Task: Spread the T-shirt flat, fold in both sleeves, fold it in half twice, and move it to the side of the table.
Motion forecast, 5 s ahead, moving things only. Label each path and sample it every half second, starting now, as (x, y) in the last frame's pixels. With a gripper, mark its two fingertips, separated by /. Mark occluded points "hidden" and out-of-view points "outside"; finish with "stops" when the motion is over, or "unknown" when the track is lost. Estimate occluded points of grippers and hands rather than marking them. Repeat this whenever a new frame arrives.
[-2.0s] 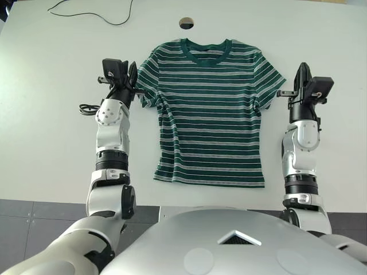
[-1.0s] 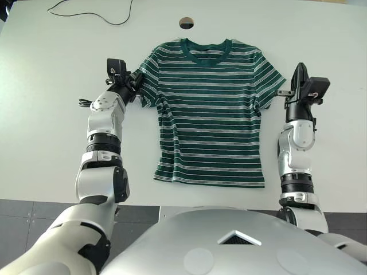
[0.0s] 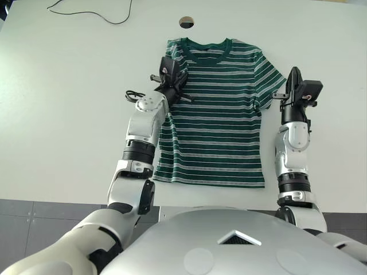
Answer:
left gripper: (185, 72)/(187, 72) (186, 65)/(194, 68) (170, 38)/(182, 40) (159, 22)/(172, 23) (156, 23)/(168, 23) (155, 28)/(167, 28) (155, 33)/(167, 32) (150, 34)/(163, 39) (146, 54)/(156, 69) (148, 110)/(150, 126) (156, 141)/(154, 157)
right gripper: (296, 66)/(294, 66) (296, 55)/(294, 55) (294, 67)/(284, 68) (288, 75)/(279, 76) (271, 76)/(266, 76) (249, 76)/(246, 76) (240, 74)/(231, 78) (255, 64)/(239, 77) (277, 78)/(264, 98) (274, 123)/(271, 144) (258, 153)/(263, 173)

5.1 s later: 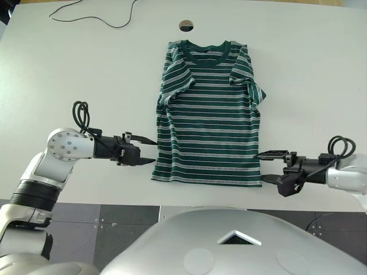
green striped T-shirt: (209, 112) (209, 113) (209, 113) (212, 108) (215, 102) (218, 96) (220, 89) (221, 85) (221, 84) (220, 84) (217, 89)
left gripper: (158, 144)/(156, 160) (177, 155)/(172, 171) (173, 156)/(173, 159) (174, 123)/(174, 126) (175, 89)/(175, 93) (175, 66)/(176, 70) (174, 61)/(175, 64) (162, 43)/(169, 45) (170, 32)/(178, 36) (200, 93)/(201, 95) (192, 102)/(193, 104)
right gripper: (253, 156)/(259, 177) (245, 156)/(250, 171) (248, 163)/(251, 166) (256, 135)/(258, 138) (264, 106)/(265, 110) (268, 83)/(268, 88) (267, 70)/(266, 73) (290, 49)/(283, 50) (282, 47)/(274, 51) (262, 74)/(260, 76) (258, 101)/(257, 104)

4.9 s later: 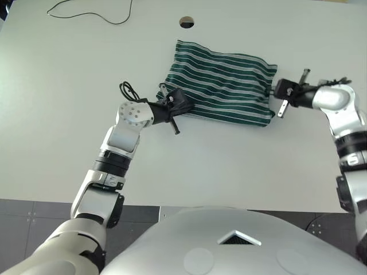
green striped T-shirt: (218, 85) (211, 104) (211, 104) (214, 105) (217, 107) (217, 111) (217, 113) (217, 113) (217, 113) (217, 111) (220, 119)
left gripper: (193, 104)/(194, 105) (189, 97)/(189, 99) (192, 93)/(192, 95) (197, 121)/(197, 123) (188, 125)/(188, 130) (183, 134)/(182, 145) (178, 134)/(177, 151) (180, 126)/(178, 146) (187, 128)/(184, 145) (193, 134)/(189, 145) (194, 135)/(191, 142)
right gripper: (267, 89)/(266, 92) (224, 150)/(223, 152) (249, 91)/(249, 95) (241, 104)/(240, 107) (247, 114)/(247, 119) (254, 124)/(255, 134) (257, 126)/(260, 140) (254, 123)/(258, 139) (246, 127)/(251, 142) (239, 132)/(244, 139) (246, 135)/(249, 140)

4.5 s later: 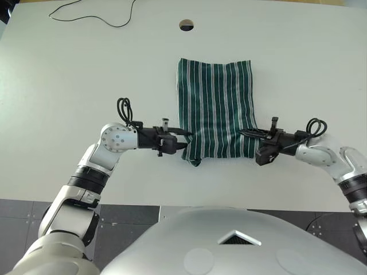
green striped T-shirt: (217, 111) (220, 119) (222, 127) (221, 111) (222, 109) (222, 104) (222, 104) (222, 104) (239, 104) (273, 104) (284, 105)
left gripper: (193, 134)/(189, 145) (194, 135)/(191, 142) (194, 135)/(194, 139) (189, 99)/(189, 103) (184, 88)/(189, 99) (179, 80)/(189, 87) (173, 68)/(179, 73) (162, 41)/(164, 43) (158, 28)/(161, 29) (158, 31)/(161, 33) (147, 26)/(150, 27)
right gripper: (239, 132)/(244, 139) (246, 135)/(249, 140) (254, 137)/(255, 141) (251, 97)/(251, 101) (251, 92)/(247, 103) (256, 83)/(249, 87) (252, 64)/(246, 67) (220, 85)/(218, 88) (234, 101)/(232, 105) (277, 106)/(276, 109) (310, 70)/(307, 73)

